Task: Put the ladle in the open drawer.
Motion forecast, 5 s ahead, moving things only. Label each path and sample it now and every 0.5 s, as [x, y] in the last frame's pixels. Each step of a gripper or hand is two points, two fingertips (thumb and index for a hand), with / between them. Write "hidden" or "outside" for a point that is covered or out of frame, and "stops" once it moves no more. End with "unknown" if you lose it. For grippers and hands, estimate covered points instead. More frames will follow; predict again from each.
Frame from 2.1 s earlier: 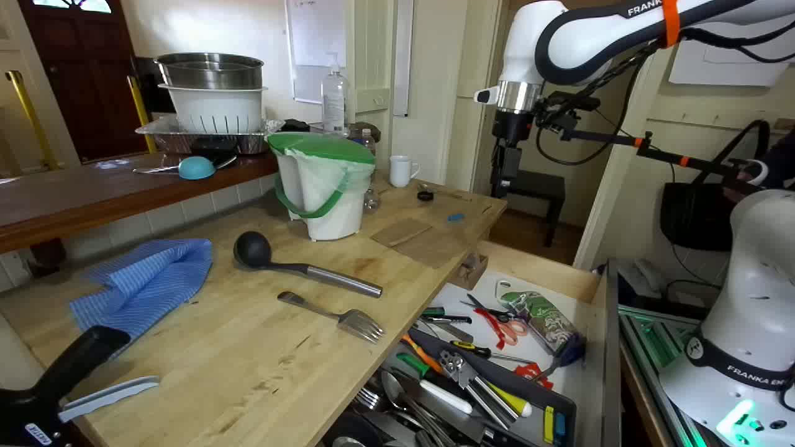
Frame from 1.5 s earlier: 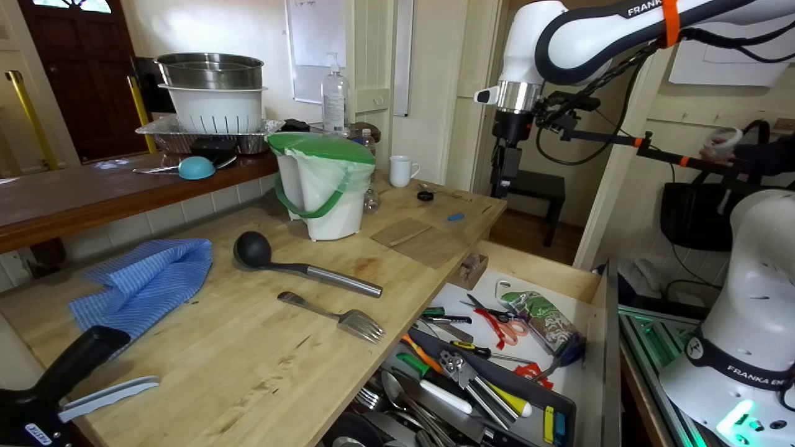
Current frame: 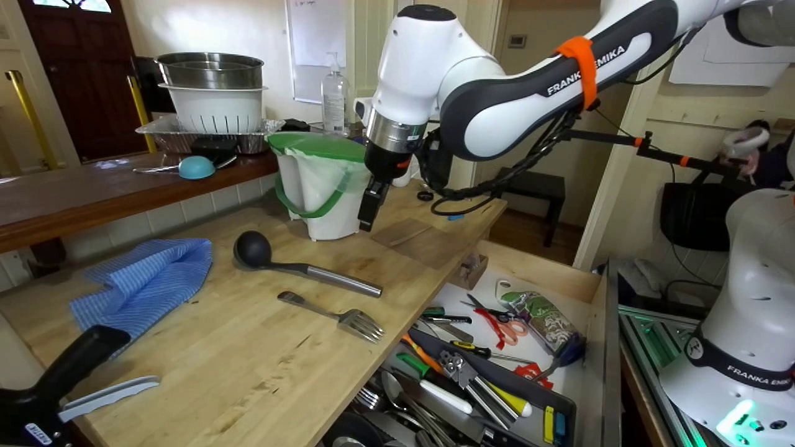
black ladle with steel handle: [301, 267] [301, 267] [301, 267] [301, 267] [303, 267] [325, 270] [346, 273] [355, 276] [348, 281] [340, 308] [380, 378]
operator's hand: [733, 150]/[720, 159] [719, 146]/[705, 154] [737, 159]/[727, 169] outside outside outside outside [756, 112]/[745, 125] [708, 129]/[696, 139] [729, 117]/[719, 127] outside
gripper: [379, 199]/[367, 227] [373, 201]/[360, 227] [355, 232]/[341, 256] [333, 250]/[319, 274] [320, 264]/[311, 276] [321, 270]/[317, 276] [358, 261]/[359, 269] [378, 269]/[383, 278] [369, 260]/[376, 269] [355, 281]/[364, 290] [388, 352]/[399, 363]

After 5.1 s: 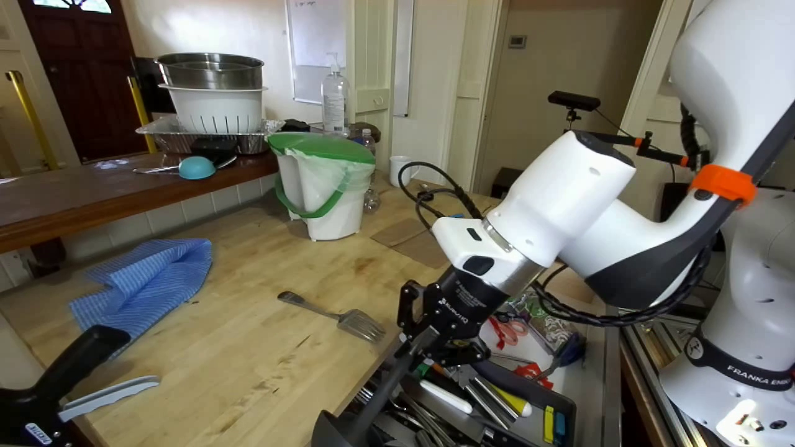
black ladle with steel handle: [385, 387] [424, 402] [458, 415] [448, 414] [445, 420] [438, 429] [430, 438] [425, 439] [420, 438] [413, 439] [406, 439]
gripper: [397, 355]/[409, 365] [453, 347]/[464, 358] [463, 388]/[476, 398] [456, 389]/[466, 401] [458, 395]/[466, 408] [461, 442]/outside outside outside outside outside outside

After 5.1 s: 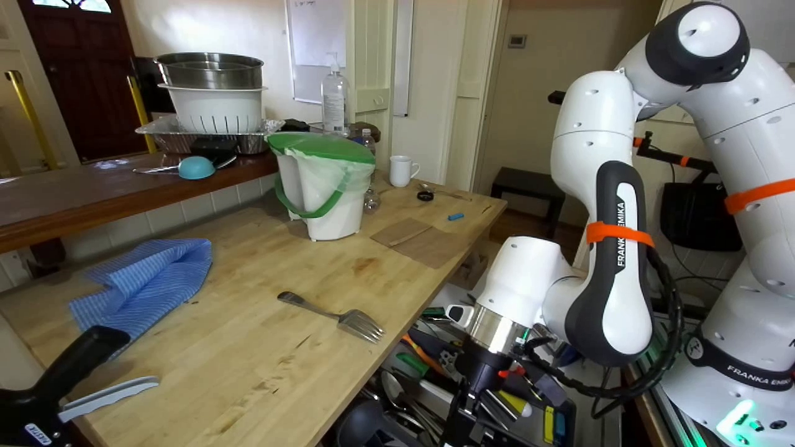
gripper: outside outside [489, 440]/outside [484, 395]/outside [487, 400]/outside [493, 430]/outside outside outside outside outside outside

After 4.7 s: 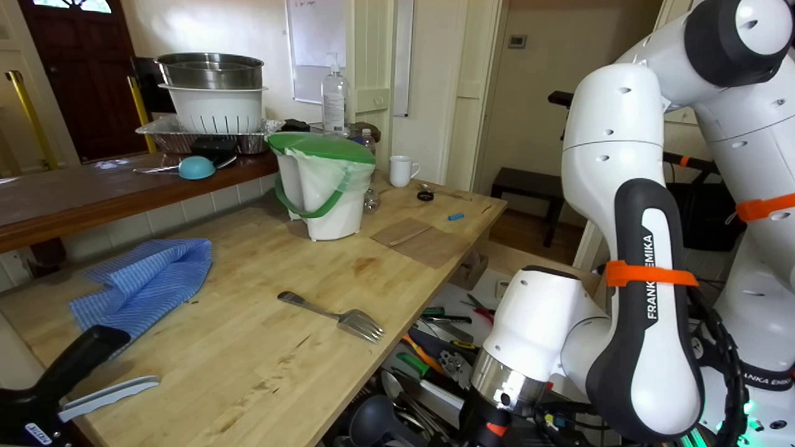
black ladle with steel handle: [407, 436] [402, 438] [401, 441] [414, 430] [444, 403] stops
operator's hand: outside outside outside outside [695, 128]/[687, 137] [689, 128]/[681, 140] outside [698, 165]/[687, 175] outside outside outside
gripper: outside outside outside outside outside outside [451, 444]/[447, 446] [442, 428]/[438, 430] outside outside outside

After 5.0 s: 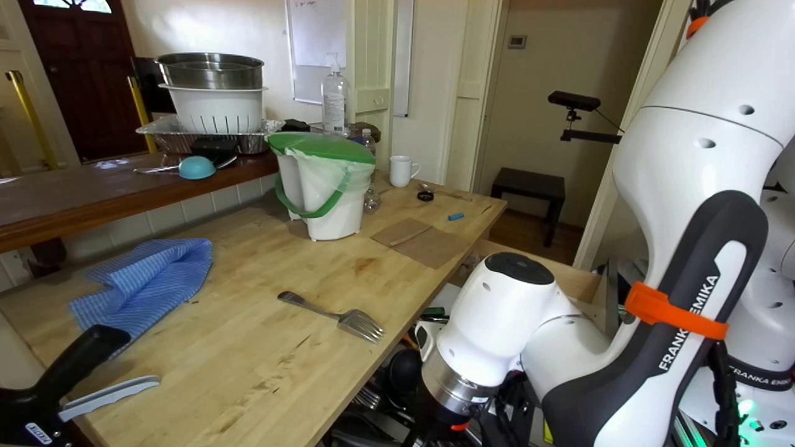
operator's hand: outside outside outside outside [694, 120]/[682, 130] [732, 145]/[722, 152] outside outside outside outside outside
gripper: outside outside outside [435, 443]/outside [477, 412]/[446, 441] [488, 400]/[450, 411] [493, 383]/[455, 392] [496, 393]/[460, 409] [481, 399]/[451, 415] [473, 414]/[450, 428] [463, 420]/[454, 426]

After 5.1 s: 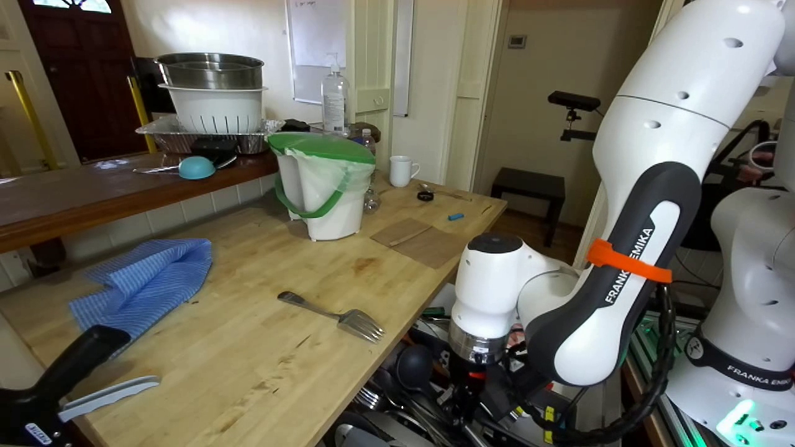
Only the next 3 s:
black ladle with steel handle: [447, 406] [437, 416] [426, 426] [405, 433] [376, 439] [362, 441] [353, 442]
gripper: [465, 421]/[456, 427] [471, 437]/[463, 444] outside outside outside outside [474, 446]/outside

